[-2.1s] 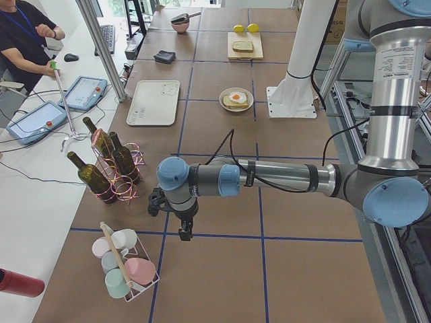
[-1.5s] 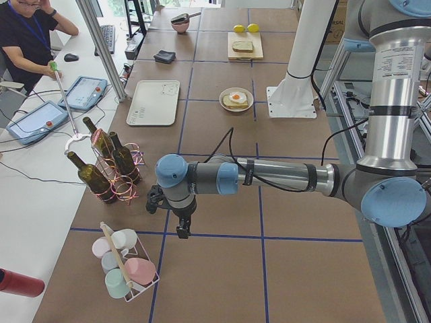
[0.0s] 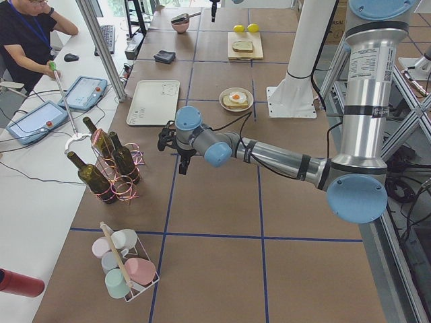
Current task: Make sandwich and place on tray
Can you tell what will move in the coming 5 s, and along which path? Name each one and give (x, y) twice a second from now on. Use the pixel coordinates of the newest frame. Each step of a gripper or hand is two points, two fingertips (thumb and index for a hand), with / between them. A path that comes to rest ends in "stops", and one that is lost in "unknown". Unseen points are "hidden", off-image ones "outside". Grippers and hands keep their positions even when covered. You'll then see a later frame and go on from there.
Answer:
hand on the left: (53, 65)/(58, 71) (53, 65)/(58, 71) (53, 65)/(58, 71) (53, 65)/(58, 71) (53, 65)/(58, 71) (53, 65)/(58, 71) (53, 65)/(58, 71) (53, 65)/(58, 71) (52, 66)/(57, 71) (48, 68)/(51, 73) (44, 71)/(44, 74)
hand on the right: (38, 11)/(38, 6) (39, 9)/(38, 4) (39, 8)/(38, 2) (38, 7)/(36, 1) (36, 6)/(34, 0) (36, 5)/(33, 0) (36, 3)/(32, 0) stops
robot's left gripper: (184, 172)/(189, 153) (189, 157)/(193, 139) (192, 145)/(196, 128) stops
robot's right gripper: (213, 23)/(214, 19) (226, 30)/(226, 26) (231, 34)/(232, 30) (233, 41)/(234, 37) (238, 43)/(239, 38) (242, 44)/(242, 39) (243, 45)/(243, 42) (243, 45)/(243, 43) (243, 45)/(243, 44) (242, 44)/(242, 43) (239, 44)/(239, 44)

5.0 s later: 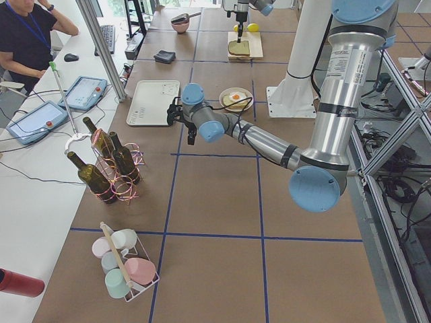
bread slice: (238, 48) (232, 58) (228, 68) (230, 78) (233, 88) (235, 95) (236, 95) (236, 96) (236, 96) (235, 94) (234, 93)
robot's left gripper: (192, 143)/(195, 126) (192, 144)/(195, 127) (191, 146)/(194, 129) (191, 147)/(194, 130) (192, 145)/(195, 128) (199, 133)/(201, 117) (216, 119)/(216, 104) (233, 114)/(232, 101) (241, 113)/(240, 106) (241, 113)/(240, 109) (241, 111)/(240, 110)
robot's right gripper: (239, 44)/(239, 44) (229, 51)/(229, 51) (230, 70)/(230, 70) (237, 88)/(237, 88) (237, 89)/(237, 89) (229, 85)/(231, 82) (218, 70)/(222, 66) (214, 60)/(216, 54) (213, 57)/(215, 50) stops

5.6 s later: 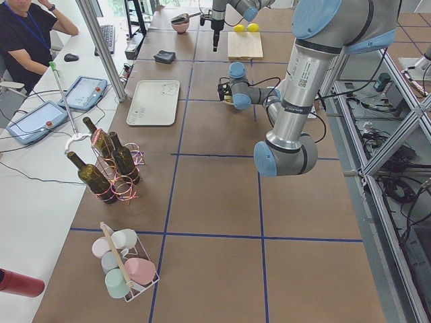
bread slice: (233, 91) (219, 84) (205, 78) (183, 83) (162, 87) (154, 91) (152, 94) stops
white plate with bread and fried egg: (234, 95) (220, 88) (206, 82) (185, 87) (163, 91) (155, 96) (153, 99) stops
robot's left gripper: (238, 106)/(238, 105) (231, 99)/(231, 98) (216, 92)/(216, 91) (196, 89)/(195, 89) (178, 97)/(178, 96) (169, 103)/(168, 103) (168, 106)/(168, 105) (170, 107)/(167, 104) (172, 107)/(167, 102) (184, 111)/(178, 102) (190, 116)/(186, 102)
robot's right gripper: (215, 52)/(216, 46) (217, 48)/(217, 41) (217, 40)/(216, 33) (216, 31)/(214, 24) (214, 27)/(212, 20) (214, 26)/(212, 20) (213, 26)/(211, 20) (213, 26)/(211, 20) (212, 25)/(210, 19) (211, 22)/(209, 15) (209, 15)/(207, 8)

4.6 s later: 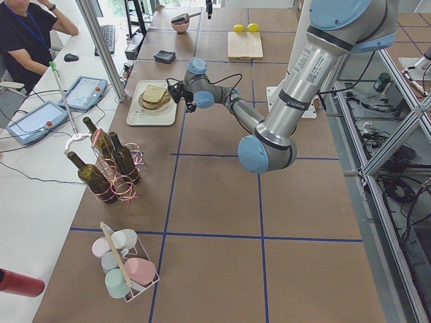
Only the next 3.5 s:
robot's left gripper: (187, 112)/(180, 100) (189, 119)/(186, 104) (174, 143)/(178, 129) (174, 188)/(182, 170) (177, 225)/(185, 203) (187, 234)/(192, 210) (192, 233)/(196, 209) (191, 232)/(196, 208)
robot's right gripper: (210, 20)/(208, 14) (209, 14)/(208, 7) (213, 9)/(211, 3) (211, 8)/(209, 4) (211, 8)/(209, 4) (211, 6)/(211, 2) stops

